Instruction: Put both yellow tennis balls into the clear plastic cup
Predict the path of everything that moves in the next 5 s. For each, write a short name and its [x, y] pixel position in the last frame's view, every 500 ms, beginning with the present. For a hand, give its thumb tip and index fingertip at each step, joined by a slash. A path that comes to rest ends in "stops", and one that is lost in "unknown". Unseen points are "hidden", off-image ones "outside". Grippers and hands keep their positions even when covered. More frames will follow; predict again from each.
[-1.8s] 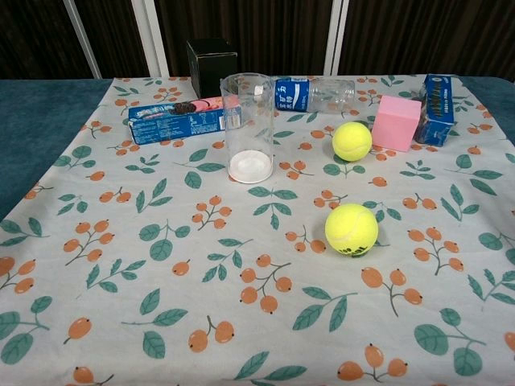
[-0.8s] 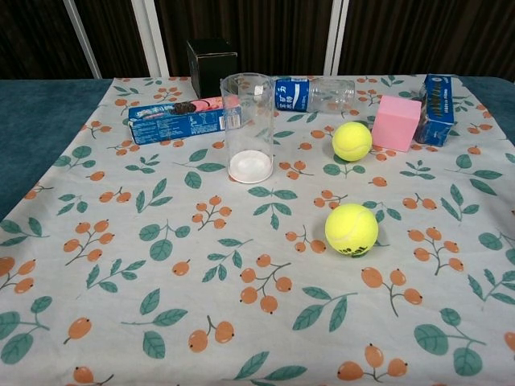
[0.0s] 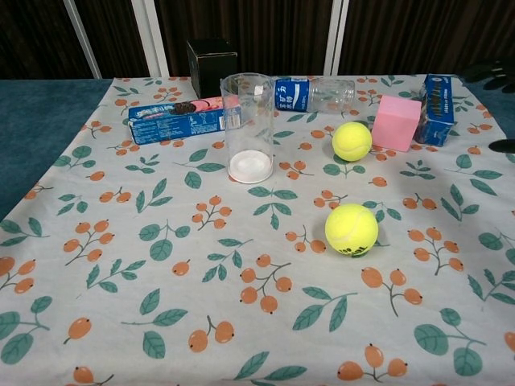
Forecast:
yellow tennis ball: [352, 142] [352, 142] [352, 142] [352, 142] [352, 139] [360, 96] [339, 37] [291, 25] [258, 45] [249, 145] [251, 148]
five-fingered robot hand: [491, 146]/[460, 76] [406, 147]/[385, 90] [376, 152]/[361, 101] [357, 157]/[343, 118] [348, 157]/[338, 126] [351, 116]/[343, 83] [331, 59]/[319, 23] [281, 47]/[272, 10] [250, 67]/[241, 28] [245, 84]/[230, 41] [321, 91]/[297, 36]

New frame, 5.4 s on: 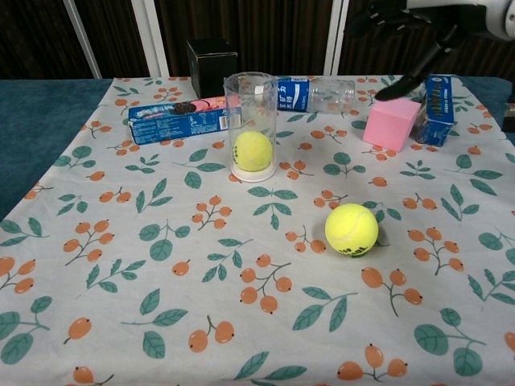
yellow tennis ball: [352, 230] [352, 230] [352, 230] [352, 230] [352, 230] [355, 189] [344, 82] [300, 34] [258, 76] [251, 117] [251, 117]
five-fingered robot hand: [377, 96]/[347, 33] [417, 202]/[369, 129] [386, 256]/[338, 180] [359, 270]/[317, 202] [348, 267]/[318, 219] [343, 216]/[325, 186] [330, 109]/[315, 79] [285, 59]/[273, 30] [246, 80]/[235, 40] [279, 67]/[266, 18] [348, 34]/[336, 0]

